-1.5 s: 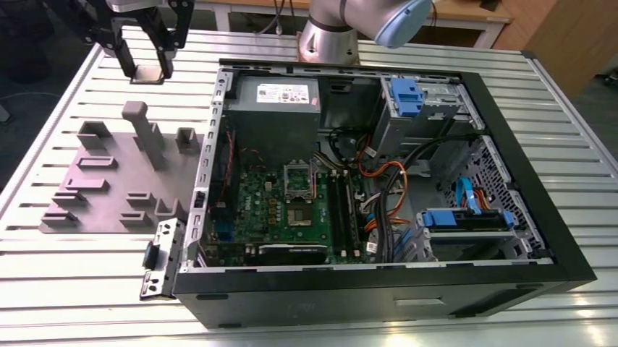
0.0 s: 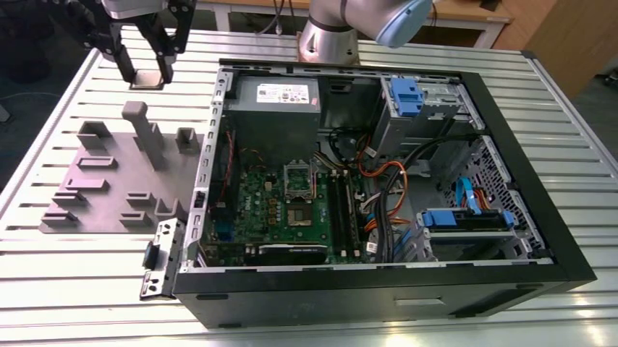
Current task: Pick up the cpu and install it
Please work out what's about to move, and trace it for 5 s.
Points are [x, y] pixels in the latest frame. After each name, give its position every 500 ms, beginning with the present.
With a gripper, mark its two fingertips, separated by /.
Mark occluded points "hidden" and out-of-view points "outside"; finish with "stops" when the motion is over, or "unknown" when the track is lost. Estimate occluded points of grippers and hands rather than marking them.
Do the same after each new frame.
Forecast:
silver square CPU: [147, 80] [149, 80] [152, 80] [155, 80] [157, 80] [161, 80] [164, 81] [167, 81] [169, 81] stops
gripper: [169, 85]/[137, 84] [172, 85]/[139, 84] [175, 85]/[143, 84] [178, 85]/[145, 84] [180, 85]/[147, 84] [183, 85]/[150, 84] [186, 85]/[153, 85] [188, 85]/[156, 85] [190, 85]/[158, 85] stops

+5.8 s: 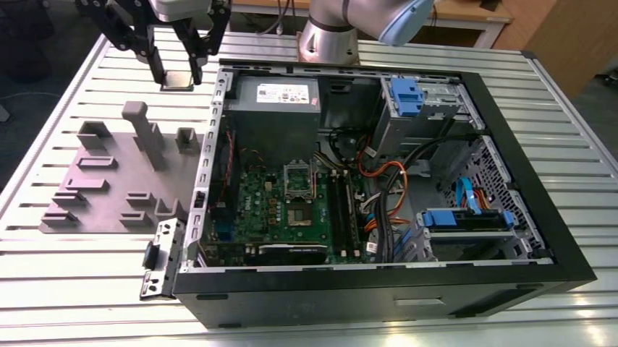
silver square CPU: [178, 81] [180, 81] [183, 81] [184, 81] [187, 81] [189, 82] [191, 82] [194, 82] [198, 82] stops
gripper: [199, 85]/[166, 85] [201, 85]/[169, 85] [203, 85]/[171, 85] [205, 85]/[173, 85] [207, 85]/[175, 85] [209, 85]/[177, 85] [211, 85]/[179, 85] [214, 86]/[181, 85] [219, 86]/[187, 85] stops

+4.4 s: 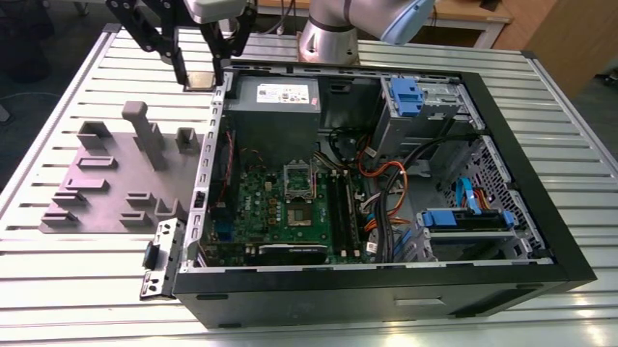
silver square CPU: [200, 82] [202, 82] [203, 83] [204, 84] [204, 85] [206, 86] [209, 86] [212, 86] [215, 86] stops
gripper: [220, 86]/[188, 85] [222, 86]/[190, 85] [223, 86]/[191, 86] [223, 88]/[191, 88] [224, 89]/[191, 89] [226, 89]/[193, 89] [228, 89]/[196, 89] [231, 89]/[199, 89] [234, 89]/[202, 89] stops

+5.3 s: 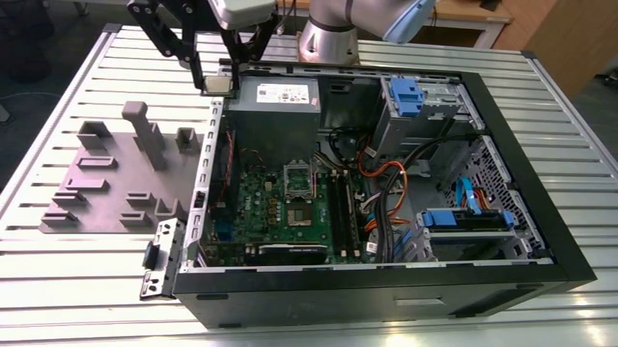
silver square CPU: [217, 86] [222, 87] [231, 87] [240, 87] [245, 88] [253, 90] [262, 92] [270, 94] [278, 96] [284, 97] [289, 98]
gripper: [237, 89]/[205, 89] [242, 89]/[210, 89] [252, 90]/[220, 89] [261, 90]/[229, 89] [263, 92]/[232, 91] [265, 94]/[233, 94] [270, 97]/[238, 97] [283, 98]/[251, 98] [294, 99]/[263, 98] [304, 99]/[273, 98] [310, 99]/[279, 99]

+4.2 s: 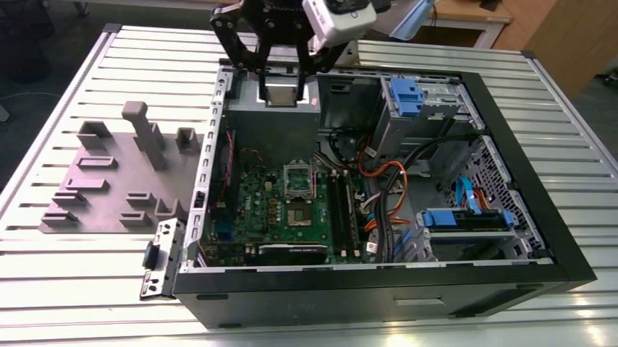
silver square CPU: [281, 96] [286, 97] [291, 98] [296, 99] [301, 100] [304, 102] [307, 103] [307, 105] [308, 106] stops
gripper: [299, 99]/[267, 98] [307, 99]/[275, 99] [311, 100]/[280, 99] [314, 101]/[283, 100] [320, 103]/[289, 102] [324, 104]/[293, 103] [324, 104]/[294, 104] [324, 105]/[294, 104] [325, 108]/[294, 107] [326, 111]/[295, 110] [325, 113]/[295, 112]

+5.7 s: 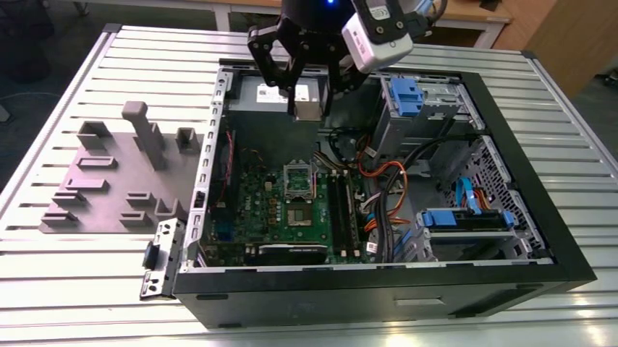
silver square CPU: [308, 112] [308, 113] [308, 114] [308, 115] [308, 118] [308, 120] [307, 122] [307, 124] [307, 125] stops
gripper: [326, 114]/[295, 113] [325, 115]/[295, 114] [325, 116]/[295, 115] [325, 118]/[295, 117] [325, 121]/[295, 120] [325, 123]/[295, 123] [324, 125]/[295, 125] [324, 126]/[295, 126] stops

